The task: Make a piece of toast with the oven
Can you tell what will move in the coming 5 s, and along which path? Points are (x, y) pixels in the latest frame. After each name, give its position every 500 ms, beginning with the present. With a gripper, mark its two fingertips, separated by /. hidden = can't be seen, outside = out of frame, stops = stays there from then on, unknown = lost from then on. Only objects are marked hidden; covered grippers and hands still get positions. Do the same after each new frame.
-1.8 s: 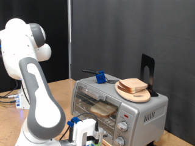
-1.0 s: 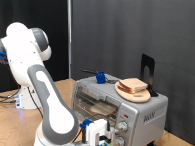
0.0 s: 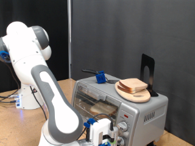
gripper: (119, 145)/(119, 141) (118, 143)/(118, 143) (122, 145)/(122, 145) (122, 145)/(122, 145) (124, 145)/(124, 145) (125, 140)/(125, 140) (123, 142)/(123, 142) (121, 141)/(121, 141) outside/(116, 137) outside/(119, 135) outside/(119, 134)

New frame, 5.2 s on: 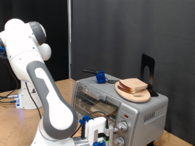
gripper: outside/(117, 135) outside/(117, 134) outside/(118, 135) (118, 143)/(118, 143) (118, 143)/(118, 143) (121, 143)/(121, 143) (121, 142)/(121, 142) (122, 134)/(122, 134) (124, 134)/(124, 134) (122, 142)/(122, 142) (117, 144)/(117, 144)

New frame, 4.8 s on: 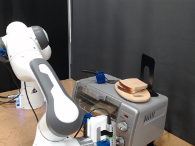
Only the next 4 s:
gripper: (118, 143)/(118, 143) (115, 144)/(115, 144) (115, 144)/(115, 144) outside/(116, 139) outside/(119, 133) outside/(119, 133) (120, 144)/(120, 140) (120, 142)/(120, 142) (120, 142)/(120, 142)

